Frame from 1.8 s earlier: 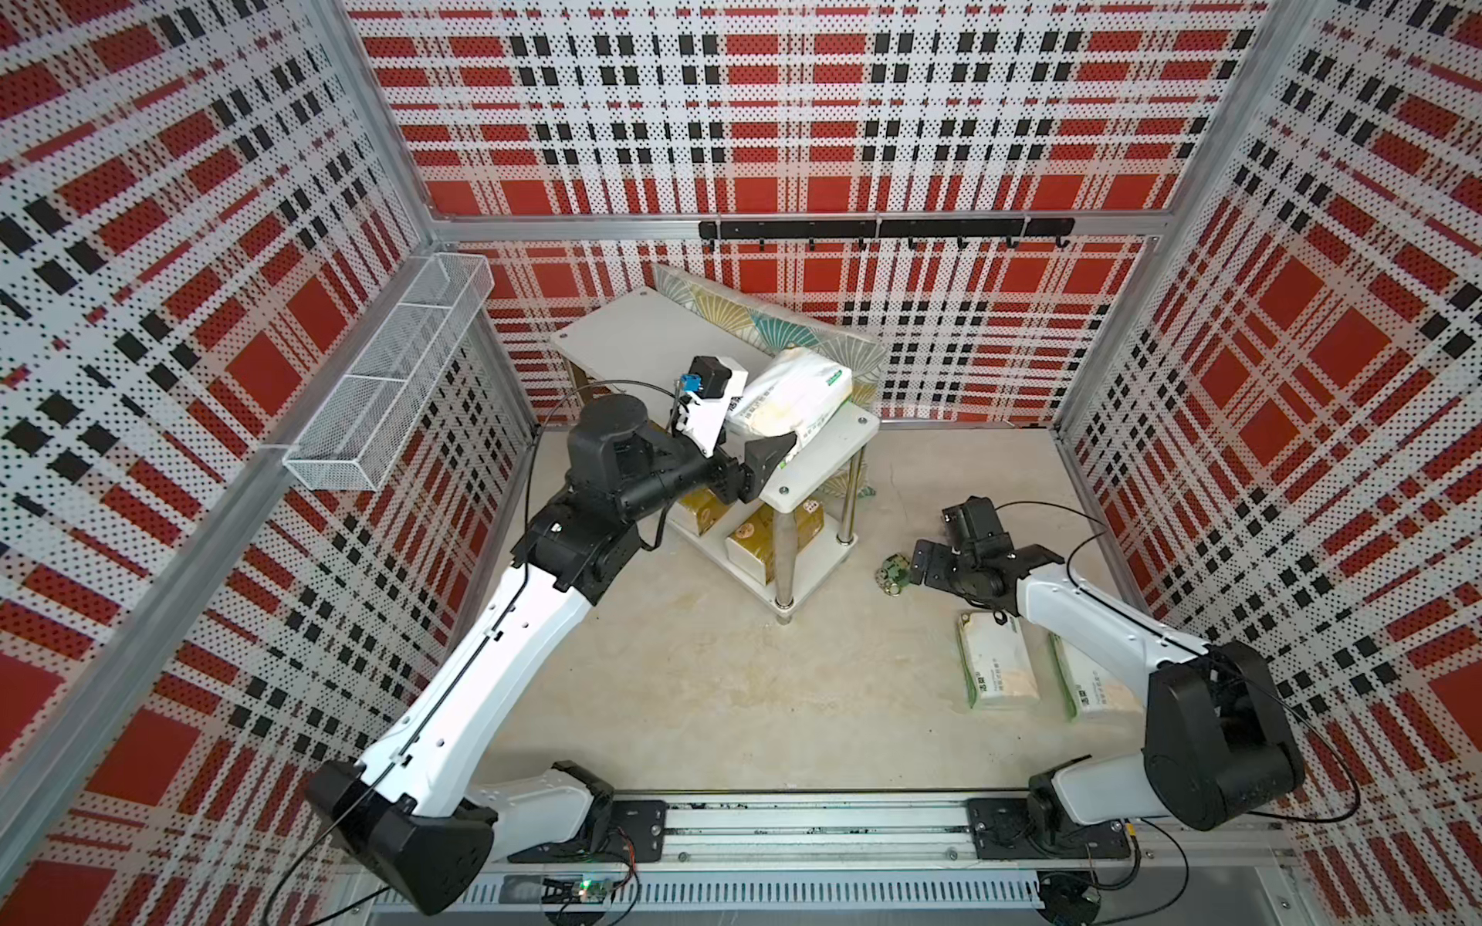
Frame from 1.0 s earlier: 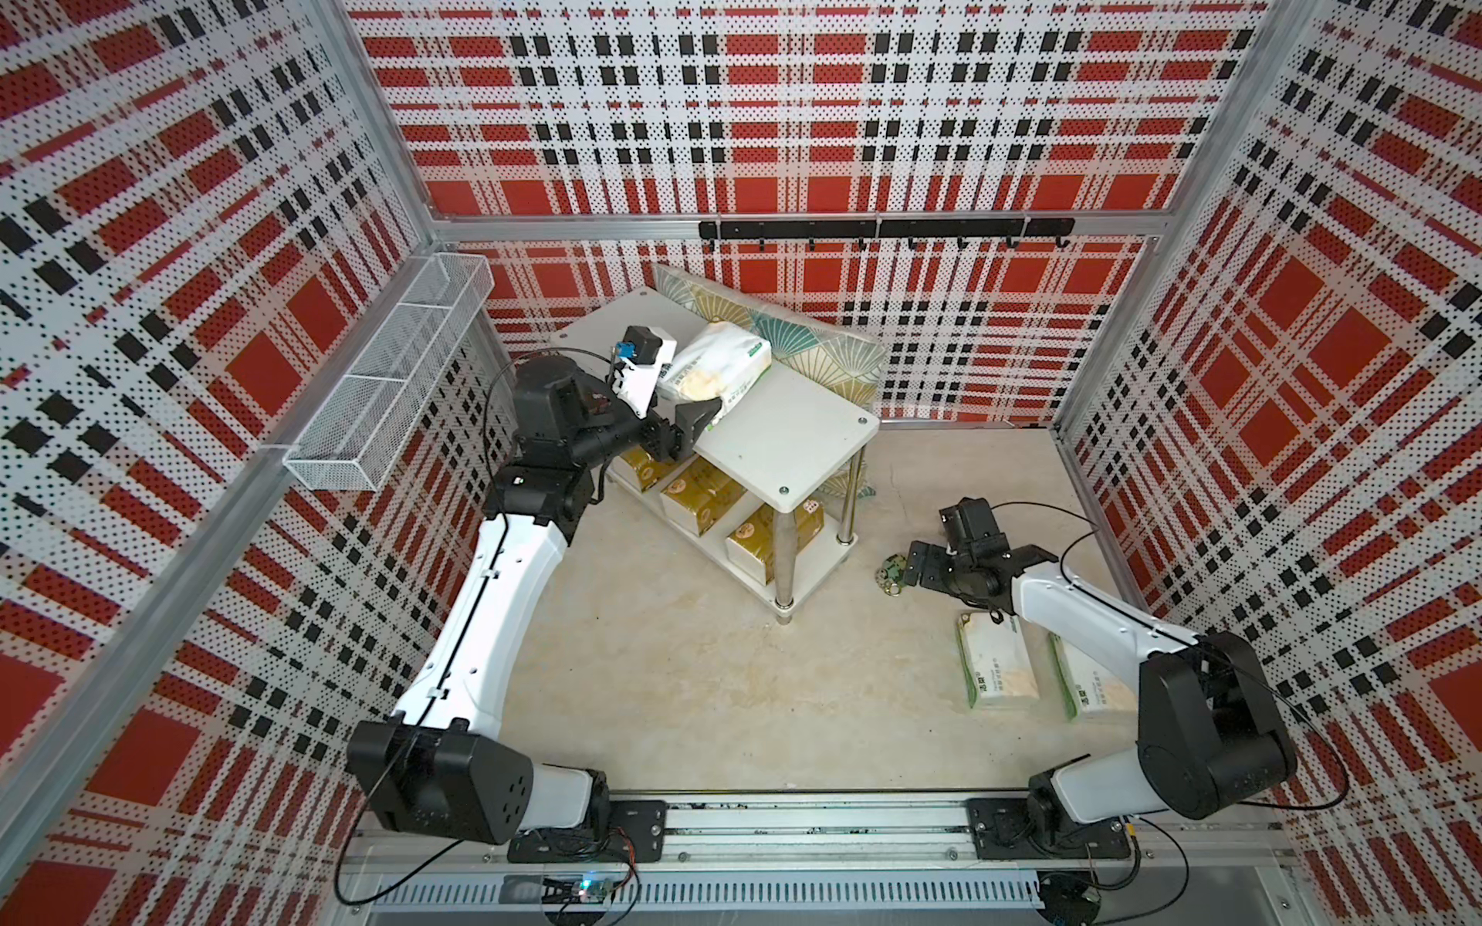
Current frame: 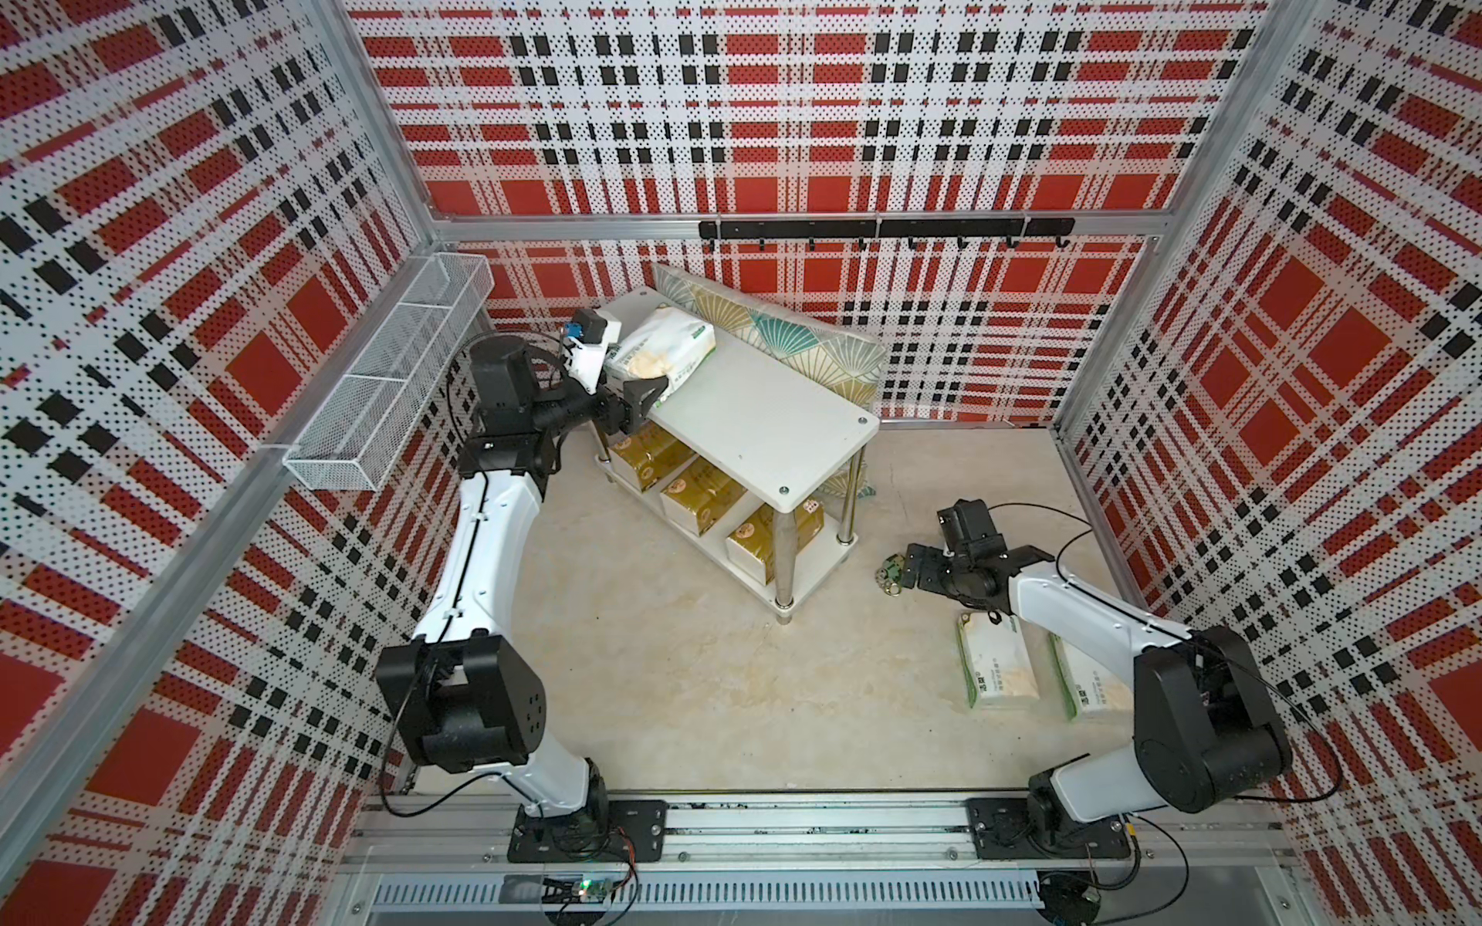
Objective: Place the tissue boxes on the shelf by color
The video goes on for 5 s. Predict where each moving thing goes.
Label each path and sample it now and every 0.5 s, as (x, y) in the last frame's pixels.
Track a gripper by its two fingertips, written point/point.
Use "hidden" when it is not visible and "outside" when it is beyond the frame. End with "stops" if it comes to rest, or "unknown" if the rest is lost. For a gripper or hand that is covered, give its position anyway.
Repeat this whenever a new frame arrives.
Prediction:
white and green tissue pack: (662, 352) (643, 335) (626, 322) (619, 321) stops
robot's left gripper: (630, 353)/(665, 382) (607, 330)/(642, 358) (594, 319)/(628, 345) (582, 325)/(615, 348) (579, 318)/(615, 342) (575, 315)/(617, 341) (563, 307)/(607, 332) (554, 312)/(600, 338) (518, 318)/(568, 336) (514, 333)/(563, 347) (530, 329)/(579, 341)
robot's right gripper: (906, 568)/(960, 582) (898, 575)/(952, 588) (891, 582)/(945, 592) (885, 580)/(939, 590) (878, 582)/(932, 590) (876, 585)/(930, 593) (875, 585)/(929, 592) stops

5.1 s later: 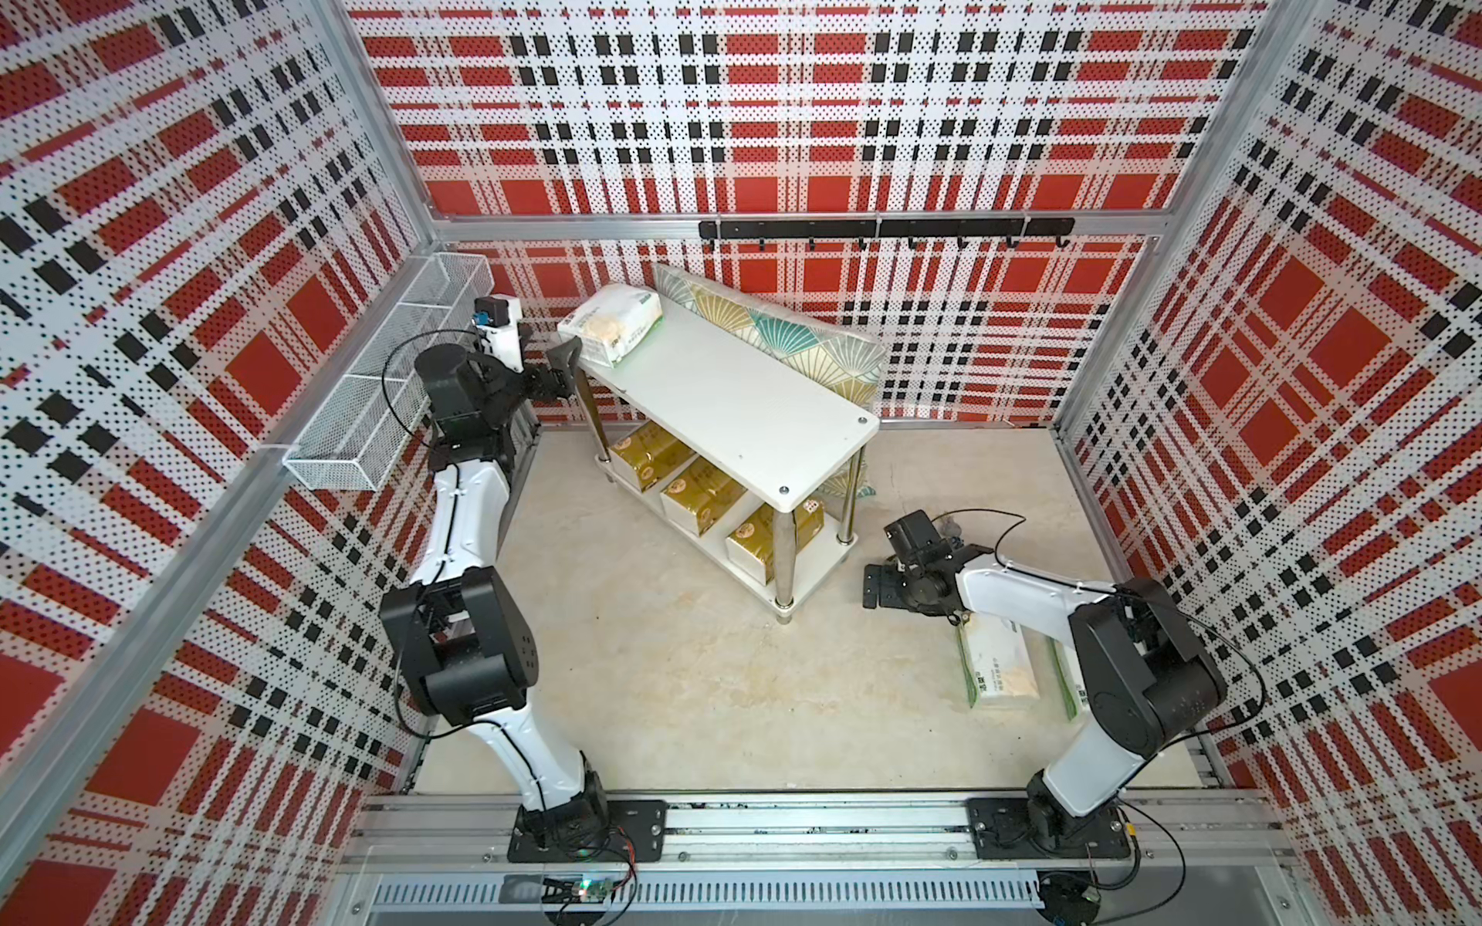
robot's left gripper: (528, 330)/(578, 342) (523, 335)/(571, 345) (522, 335)/(570, 343) (522, 337)/(570, 344) (528, 357)/(578, 363) (545, 426)/(597, 423) (601, 497)/(654, 491) (687, 567)/(739, 570) (729, 621)/(782, 633) (762, 634)/(814, 652) (776, 630)/(828, 651)
robot's right gripper: (866, 592)/(920, 597) (866, 591)/(919, 596) (866, 591)/(919, 597) (866, 592)/(919, 598) (866, 592)/(919, 598) (867, 586)/(921, 592) (884, 584)/(940, 590) (932, 598)/(994, 606) (965, 622)/(1029, 633) stops

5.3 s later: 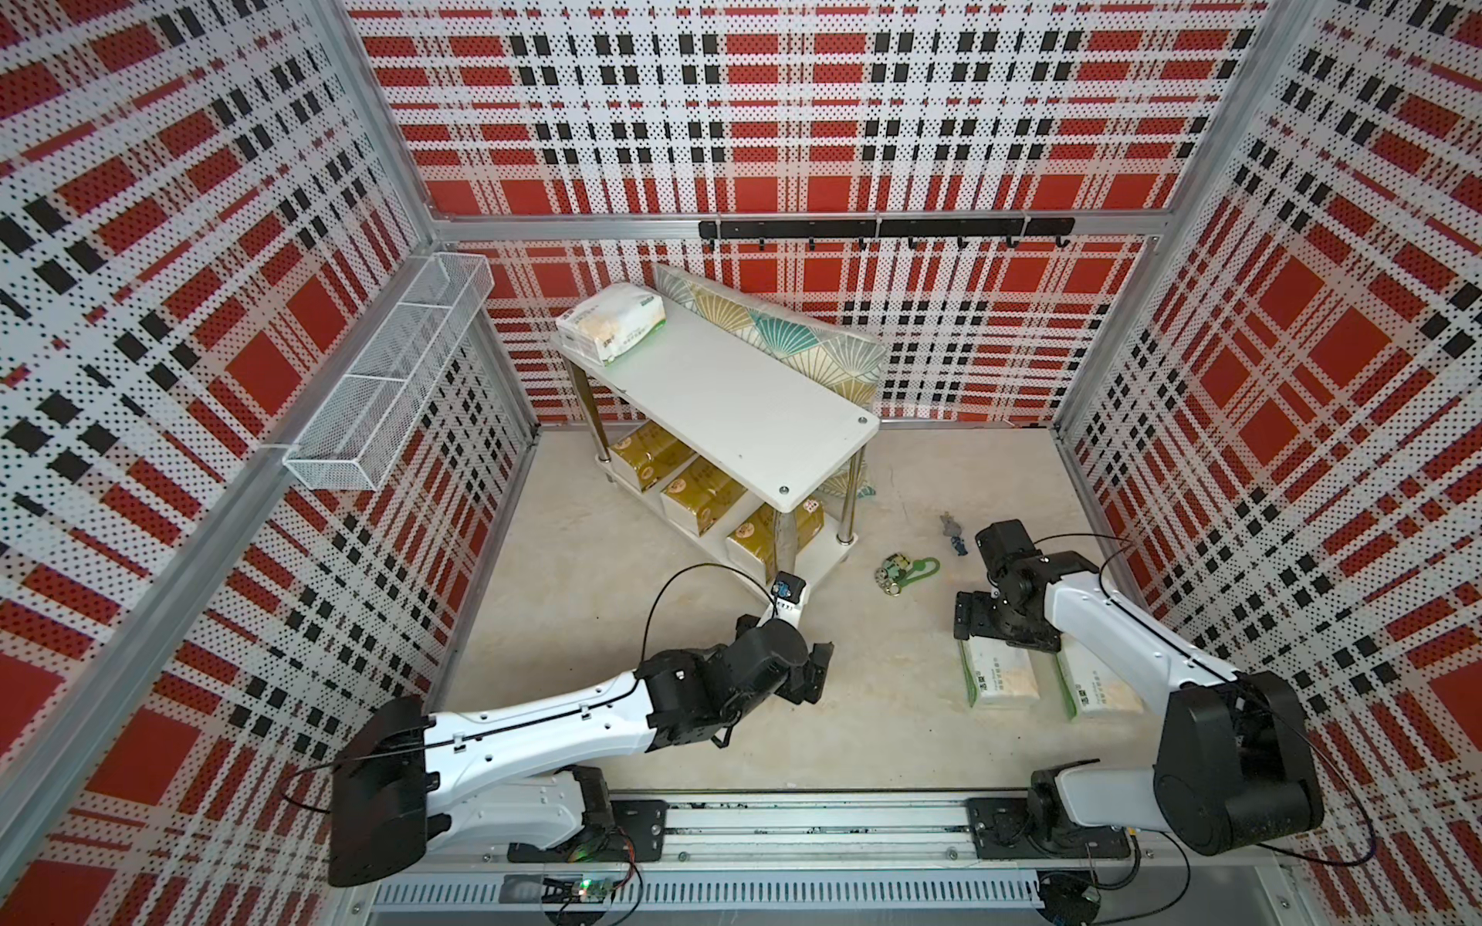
white and green tissue pack: (998, 660) (998, 660) (1003, 662) (990, 664) (969, 664) (935, 662) (915, 655) (898, 651) (892, 647) (885, 647) (875, 651)
robot's left gripper: (780, 628)/(831, 651) (783, 628)/(833, 652) (792, 628)/(841, 656) (803, 627)/(852, 659) (821, 651)/(870, 699) (839, 663)/(884, 721) (855, 661)/(896, 722) (867, 652)/(908, 713) (855, 643)/(899, 698) (853, 642)/(897, 697) (848, 636)/(893, 687)
robot's right gripper: (966, 629)/(1029, 640) (967, 631)/(1030, 643) (976, 631)/(1039, 645) (961, 637)/(1020, 655) (948, 631)/(998, 653) (916, 628)/(960, 657) (901, 616)/(940, 653) (891, 609)/(925, 650) (885, 605)/(918, 647) (882, 605)/(915, 646) (867, 613)/(900, 652)

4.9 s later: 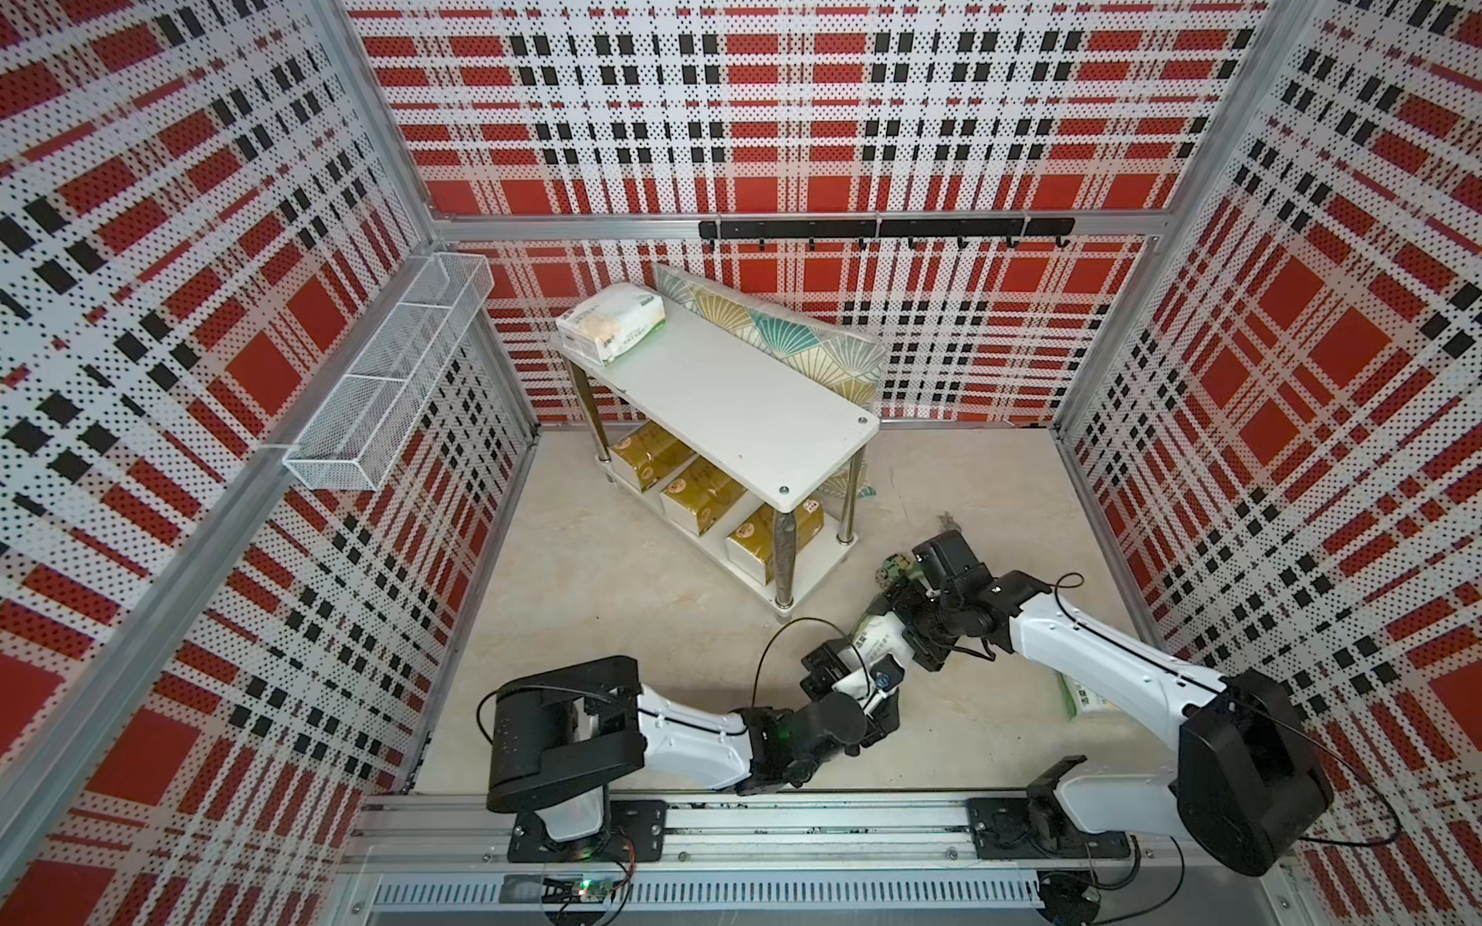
white and green tissue pack: (875, 651) (875, 651) (881, 647) (886, 642) (892, 636) (899, 625) (911, 590) (923, 574) (914, 540) (875, 489) (818, 445)
robot's left gripper: (849, 637)/(893, 689) (852, 636)/(891, 681) (858, 638)/(893, 681) (862, 642)/(895, 685) (859, 640)/(893, 683) (857, 625)/(893, 667) (868, 586)/(908, 626) (884, 570)/(923, 612) (875, 543)/(916, 586) (837, 489)/(879, 528) (769, 428)/(814, 459)
robot's right gripper: (869, 611)/(902, 650) (864, 613)/(899, 654) (869, 607)/(910, 653) (892, 602)/(934, 648) (924, 595)/(968, 639) (945, 599)/(994, 639) (951, 594)/(1004, 628) (949, 582)/(1002, 613) (947, 576)/(1001, 605) stops

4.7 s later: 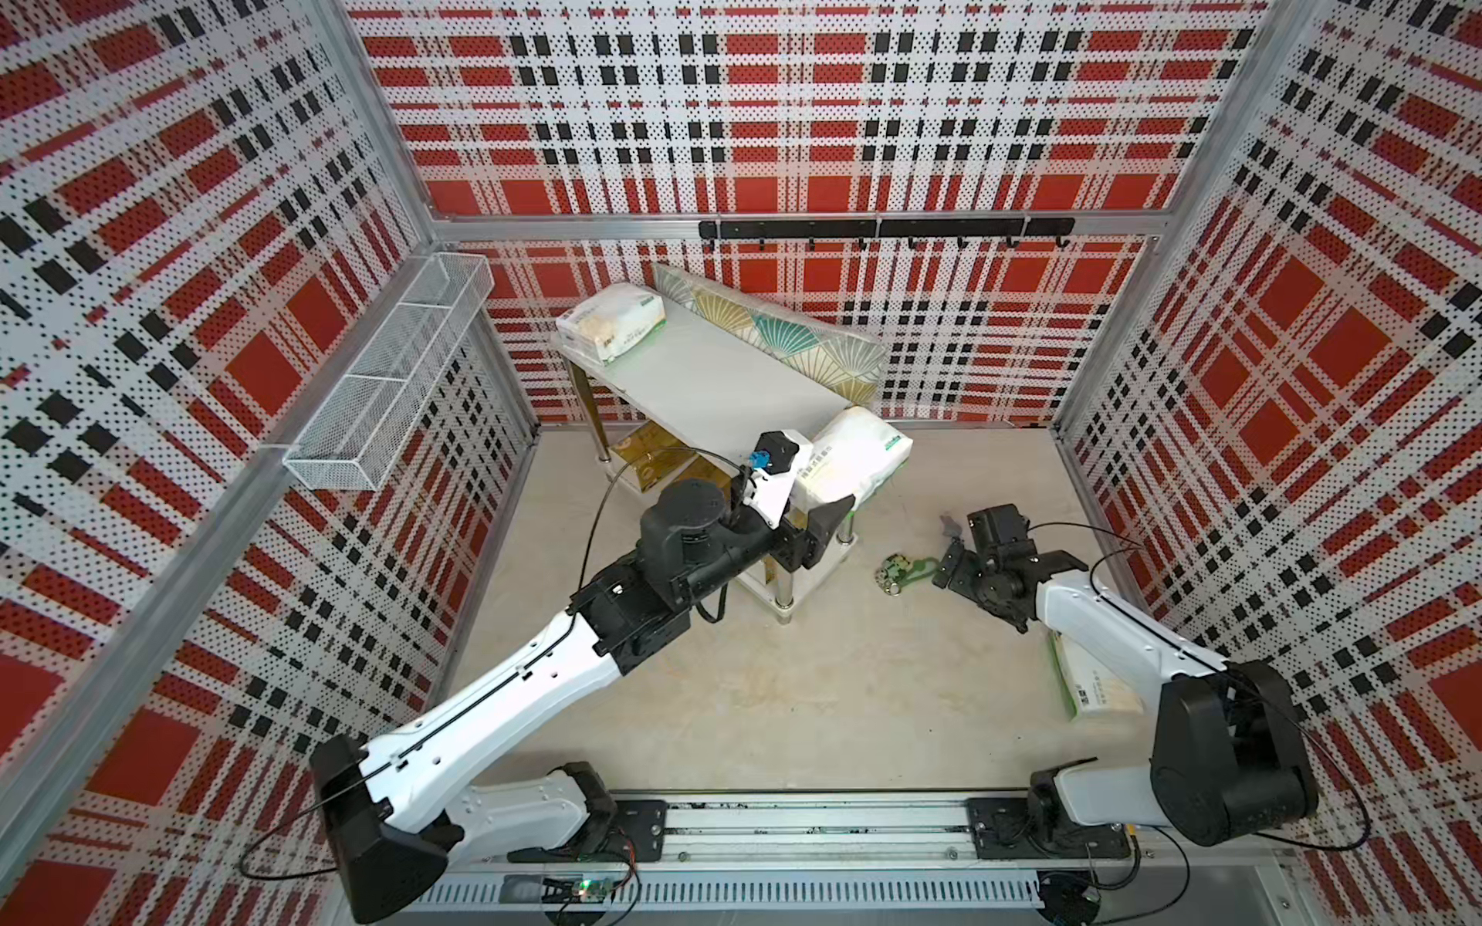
white and green tissue pack: (850, 463) (791, 429) (733, 395) (674, 361) stops
robot's left gripper: (808, 464)/(851, 499) (733, 404)/(779, 431) (667, 382)/(710, 402) (644, 368)/(683, 384) (649, 360)/(685, 376) (650, 363)/(688, 379) (645, 360)/(692, 380) (630, 346)/(683, 369) (618, 337)/(672, 360) (610, 329)/(672, 357) (669, 396)/(729, 423)

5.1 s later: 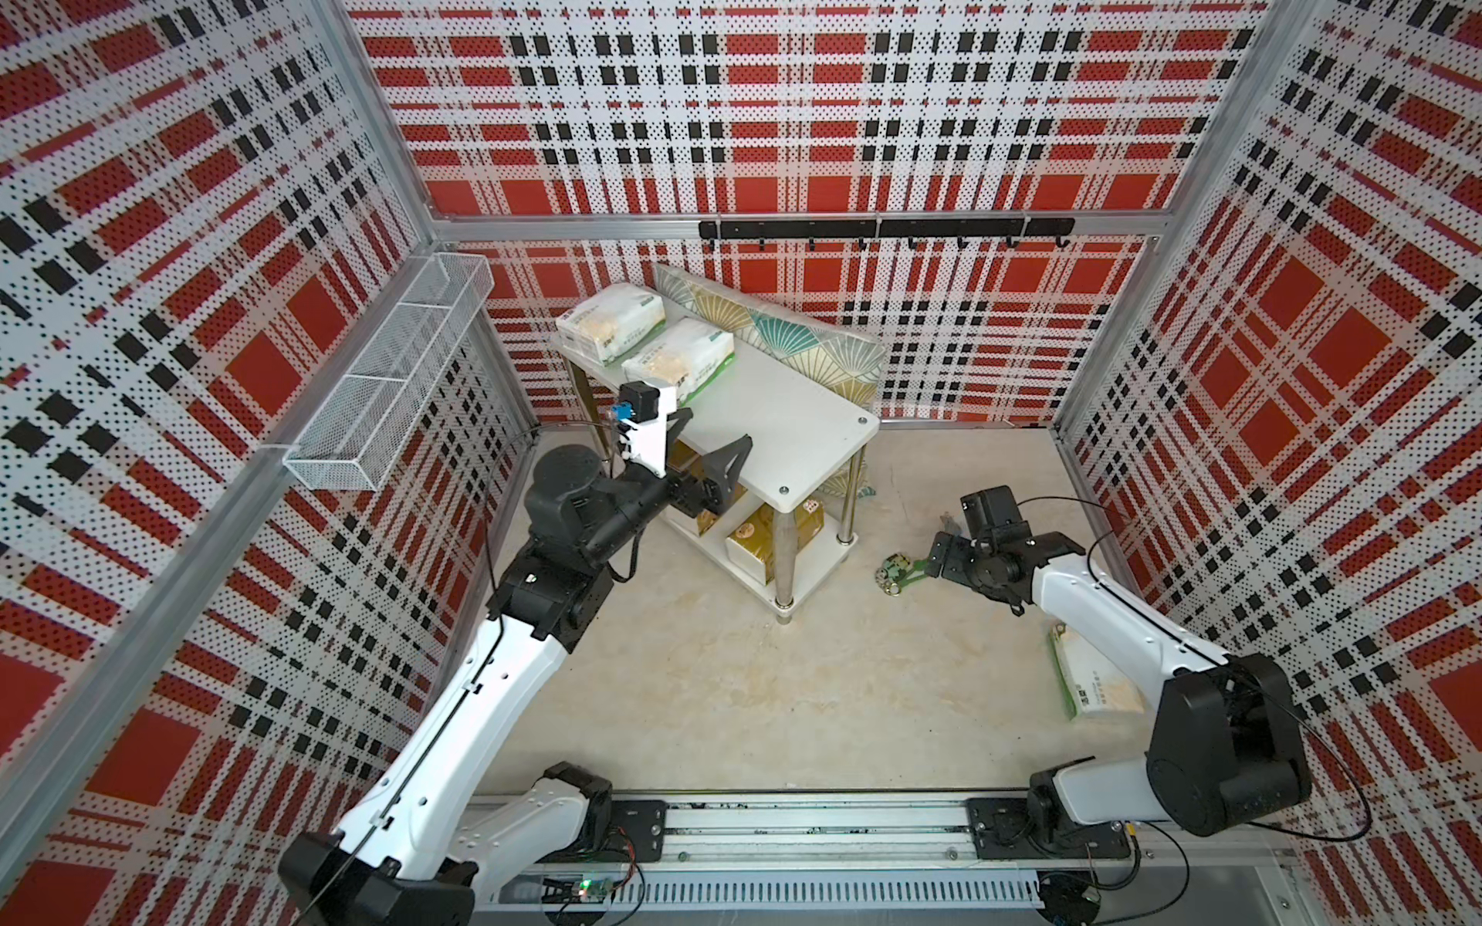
white and green tissue pack: (1093, 669) (1093, 669) (1093, 669) (1081, 662) (1070, 655) (1058, 648) (1013, 637) (1012, 626) (1007, 622) stops
robot's left gripper: (691, 413)/(750, 442) (776, 487)/(832, 524) (806, 518)/(862, 562) (831, 547)/(882, 599) (840, 548)/(888, 604) (843, 551)/(891, 606) (849, 553)/(896, 608) (854, 557)/(901, 611) (859, 561)/(906, 615) (864, 558)/(911, 613) (873, 560)/(919, 615)
robot's right gripper: (936, 559)/(993, 580) (977, 548)/(1034, 575) (1032, 561)/(1088, 599) (1094, 610)/(1144, 663) (1088, 626)/(1132, 681) (1053, 610)/(1093, 664) (996, 602)/(1046, 644) (989, 587)/(1046, 614) (981, 586)/(1040, 605) (969, 585)/(1028, 595) (963, 578)/(1021, 581)

